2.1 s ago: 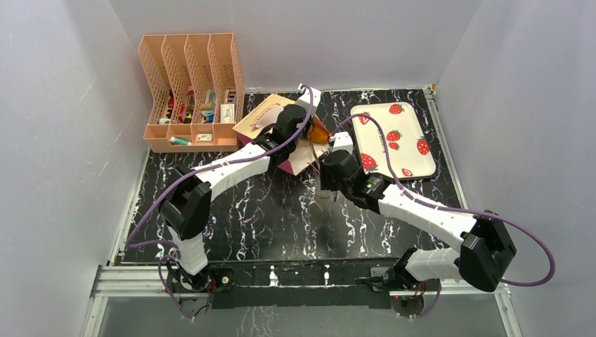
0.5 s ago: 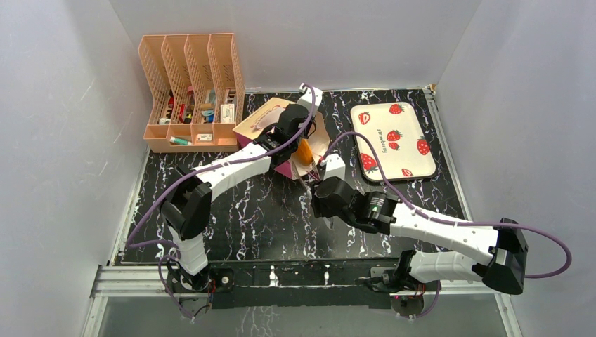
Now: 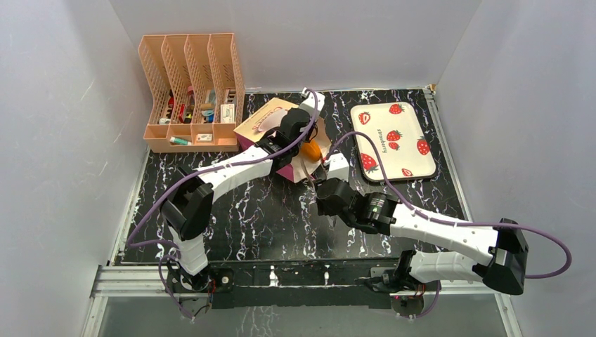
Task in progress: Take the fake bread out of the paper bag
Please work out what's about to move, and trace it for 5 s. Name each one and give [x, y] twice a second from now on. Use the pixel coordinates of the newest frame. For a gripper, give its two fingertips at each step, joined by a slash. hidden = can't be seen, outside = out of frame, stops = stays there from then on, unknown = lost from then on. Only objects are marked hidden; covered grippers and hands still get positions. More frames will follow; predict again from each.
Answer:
long orange bread loaf: [306, 144] [303, 155] [303, 155] [303, 155] [303, 155] [303, 155] [308, 154] [314, 152] [325, 151] [350, 141] [374, 114]
metal tongs: [320, 196] [325, 193] [320, 191] [314, 181] [314, 179] [312, 176] [318, 177] [324, 178] [333, 177] [349, 167] [361, 143]
robot's left gripper: [305, 121]/[305, 121] [305, 122]/[305, 122] [305, 122]/[305, 122] [305, 122]/[305, 122] [305, 122]/[305, 122] [305, 123]/[305, 123] [304, 123]/[304, 123] [303, 116]/[303, 116] [295, 113]/[295, 113] [292, 116]/[292, 116] [290, 116]/[290, 116]
robot's right gripper: [318, 200]/[328, 197] [319, 199]/[329, 197] [314, 200]/[324, 197] [310, 195]/[320, 192] [310, 195]/[319, 192] [309, 191]/[319, 187] [312, 189]/[319, 187] [321, 190]/[329, 188] [337, 192]/[345, 191] [350, 181]/[358, 182] [358, 135]/[365, 139]

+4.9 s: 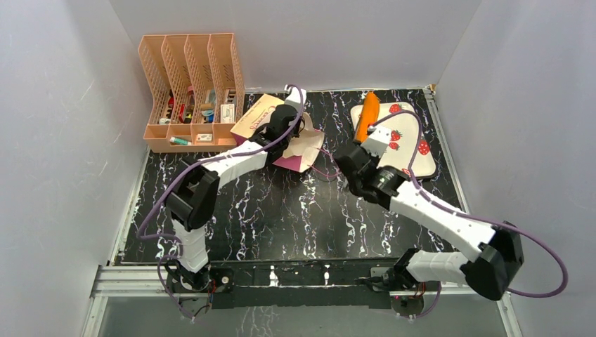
long orange bread loaf: [368, 116] [388, 109] [397, 110] [393, 114] [387, 110] [384, 109] stops
metal tongs: [357, 149] [370, 128] [372, 123] [366, 128] [366, 127] [363, 128] [355, 136] [346, 144] [335, 166] [318, 180] [306, 176]
robot's right gripper: [351, 160]/[359, 162] [363, 120]/[368, 126] [356, 130]/[359, 136] [353, 130]/[357, 138] [353, 127]/[358, 135] [350, 129]/[356, 136] [346, 138]/[353, 144] [341, 155]/[349, 159] [330, 178]/[337, 180] [317, 191]/[323, 194] [304, 183]/[309, 187]

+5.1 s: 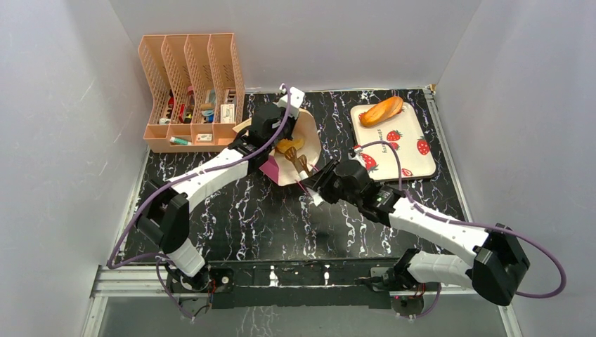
croissant: [291, 144] [296, 148] [297, 148] [298, 149] [299, 151] [298, 152] [303, 151] [316, 146] [347, 143] [380, 132] [398, 133]
metal tongs: [303, 174] [304, 169] [302, 167] [303, 167] [302, 170] [300, 172] [307, 172] [322, 172] [352, 172] [373, 156] [387, 150]
robot's right gripper: [304, 183]/[309, 187] [303, 177]/[308, 182] [300, 172]/[305, 178] [302, 172]/[306, 176] [297, 176]/[304, 182] [299, 180]/[300, 181] [307, 178]/[309, 180] [323, 181]/[325, 183] [356, 183]/[358, 185] [373, 159]/[375, 162] [384, 153]/[385, 155]

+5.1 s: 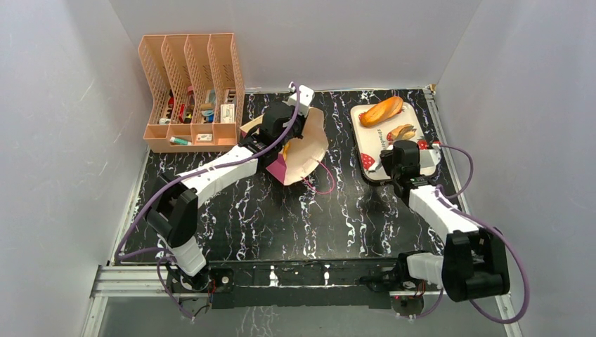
metal tongs: [389, 149] [390, 145] [383, 145] [376, 145] [369, 144] [370, 146] [375, 143] [380, 138] [386, 131] [387, 131] [382, 136]
robot's right gripper: [384, 153]/[386, 156] [384, 148]/[386, 157] [382, 147]/[385, 158] [370, 144]/[376, 155] [356, 145]/[364, 155] [358, 146]/[363, 152] [360, 148]/[364, 153] [373, 141]/[377, 148] [380, 137]/[383, 143] [385, 133]/[389, 140] [391, 126]/[394, 132]

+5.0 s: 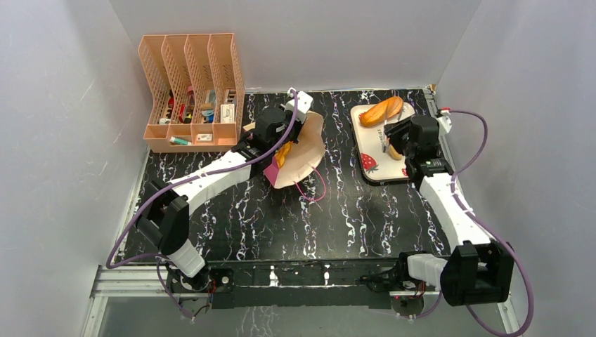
tan and pink paper bag: [285, 147] [286, 149] [282, 149] [276, 146] [273, 143] [274, 146] [274, 146] [273, 150] [274, 152] stops
golden twisted bread: [282, 152] [283, 153] [277, 155] [274, 152] [271, 147] [270, 149] [270, 149] [271, 152] [272, 155] stops
metal tongs: [388, 130] [332, 177] [300, 201] [299, 200] [299, 200] [299, 200] [308, 202] [329, 199] stops
robot's left gripper: [302, 118]/[302, 118] [300, 125]/[300, 125] [295, 124]/[295, 124] [284, 116]/[284, 116] [279, 112]/[279, 112] [279, 116]/[279, 116] [280, 117]/[280, 117] [285, 122]/[285, 122] [289, 125]/[289, 125] stops
robot's right gripper: [386, 126]/[390, 131] [331, 177]/[337, 178] [325, 195]/[333, 195] [285, 222]/[301, 222] [269, 220]/[288, 222] [277, 214]/[292, 217] [311, 215]/[318, 215] [328, 219]/[341, 219] [323, 220]/[344, 219] [318, 211]/[339, 214] [331, 213]/[339, 214]

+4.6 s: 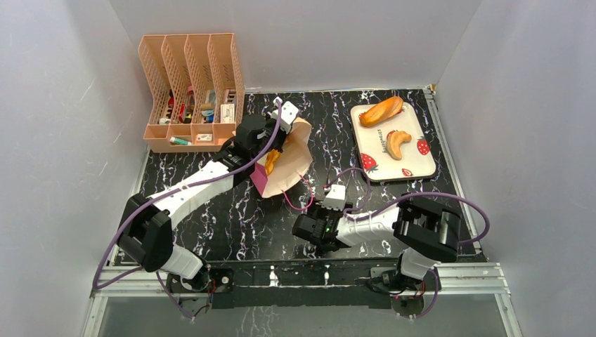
metal tongs: [331, 199] [335, 200] [338, 200] [340, 195] [338, 185] [330, 190] [315, 197] [303, 194] [298, 185] stops
robot's left gripper: [291, 128]/[291, 128] [291, 128]/[291, 128] [291, 128]/[291, 128] [291, 129]/[291, 129] [292, 131]/[292, 131] [295, 136]/[295, 136] [297, 134]/[297, 134] [297, 133]/[297, 133] [299, 134]/[299, 134] stops
robot's right gripper: [318, 211]/[339, 214] [330, 212]/[339, 214] [333, 215]/[340, 216] [339, 206]/[346, 208] [336, 197]/[343, 198] [329, 203]/[335, 204] [316, 211]/[322, 211] [305, 201]/[311, 202] [299, 194]/[304, 196] stops

